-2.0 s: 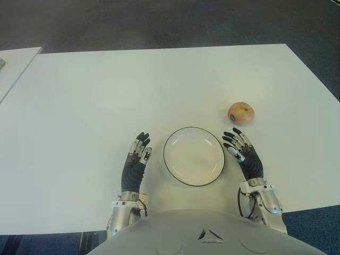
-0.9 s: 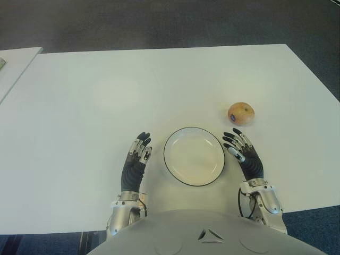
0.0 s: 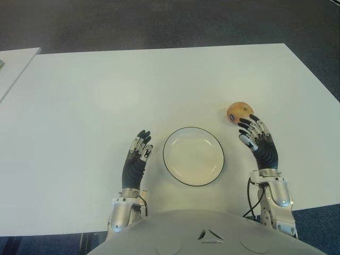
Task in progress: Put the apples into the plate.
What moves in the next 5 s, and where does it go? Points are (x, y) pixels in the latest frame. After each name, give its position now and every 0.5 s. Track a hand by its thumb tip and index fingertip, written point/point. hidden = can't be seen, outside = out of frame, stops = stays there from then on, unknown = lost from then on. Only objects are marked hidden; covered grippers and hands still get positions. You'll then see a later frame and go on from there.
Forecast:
right robot hand: (240, 136)/(250, 115) (233, 137)/(245, 99) (231, 132)/(237, 92) (231, 119)/(241, 89) (230, 117)/(238, 90) (229, 118)/(238, 92) (229, 119)/(239, 93) (228, 121)/(238, 96) (227, 122)/(236, 98) (227, 123)/(235, 99) (228, 124)/(233, 98)

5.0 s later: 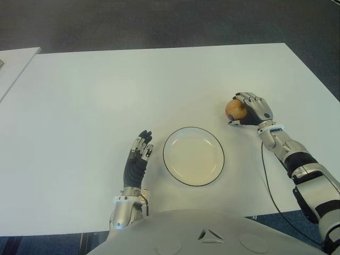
yellow-red apple with blue sticker: (237, 110) (238, 110) (239, 109) (233, 98) (222, 108) (228, 110) (234, 113) stops
right robot hand: (228, 124)/(233, 98) (229, 124)/(234, 99) (230, 122)/(234, 97) (229, 109)/(235, 83) (221, 114)/(225, 87) (216, 122)/(219, 95) (212, 129)/(212, 103) (209, 132)/(210, 107) (210, 131)/(212, 106) (215, 129)/(216, 106) (218, 127)/(219, 103)

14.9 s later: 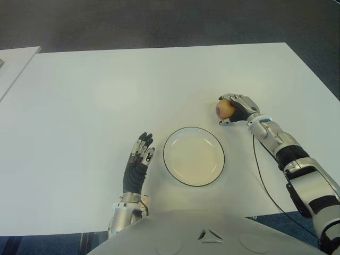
yellow-red apple with blue sticker: (226, 109) (227, 109) (230, 108) (234, 98) (235, 93) (236, 92) (231, 94) (218, 104) (203, 117) (197, 128) (193, 135)
right robot hand: (219, 124)/(219, 99) (220, 125)/(219, 99) (223, 124)/(222, 98) (226, 114)/(225, 86) (227, 111)/(225, 80) (228, 110)/(224, 79) (224, 114)/(218, 81) (212, 127)/(203, 91) (199, 141)/(186, 103) (195, 153)/(179, 115) (193, 160)/(175, 123)

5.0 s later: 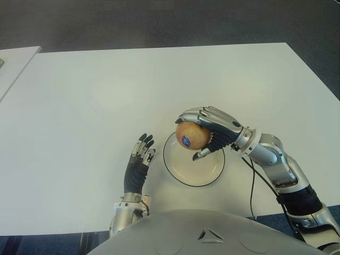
yellow-red apple with blue sticker: (193, 135) (192, 142) (192, 148) (192, 153) (194, 159) (194, 162) (193, 163) (190, 167) stops
right robot hand: (193, 160)/(175, 123) (193, 166)/(175, 131) (194, 170)/(174, 138) (196, 175)/(175, 144) (199, 181)/(176, 151) (199, 184)/(177, 153) (195, 185)/(176, 153) (192, 185)/(172, 149) (189, 182)/(171, 146) (188, 180)/(171, 143) (203, 151)/(193, 118)

